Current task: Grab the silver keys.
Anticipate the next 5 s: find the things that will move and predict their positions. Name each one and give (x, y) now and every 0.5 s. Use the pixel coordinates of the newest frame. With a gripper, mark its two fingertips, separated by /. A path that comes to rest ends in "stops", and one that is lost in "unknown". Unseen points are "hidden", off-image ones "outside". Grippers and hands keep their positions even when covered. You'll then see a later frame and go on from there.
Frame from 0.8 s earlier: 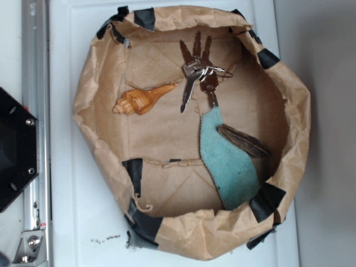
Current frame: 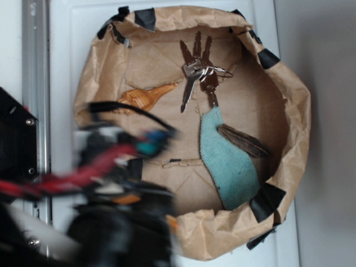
black robot gripper: (125, 161)/(106, 245) (195, 96)/(175, 201) (216, 67)/(200, 166) (220, 63)/(207, 151) (220, 64)/(208, 150) (218, 58)/(205, 142) (207, 27)/(192, 103) (200, 27)/(179, 97) (202, 43)/(184, 113) (206, 55)/(192, 122) (216, 60)/(207, 124)

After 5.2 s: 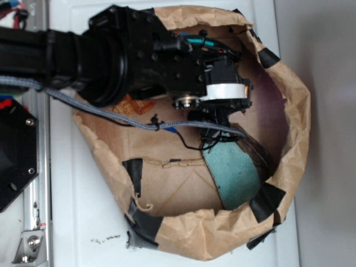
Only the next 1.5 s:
dark brown wood piece: (252, 147) (259, 149) (256, 145) (253, 144)
black robot gripper: (224, 62)/(217, 127) (248, 68)/(246, 128) (248, 56)/(236, 123) (246, 42)/(225, 121)

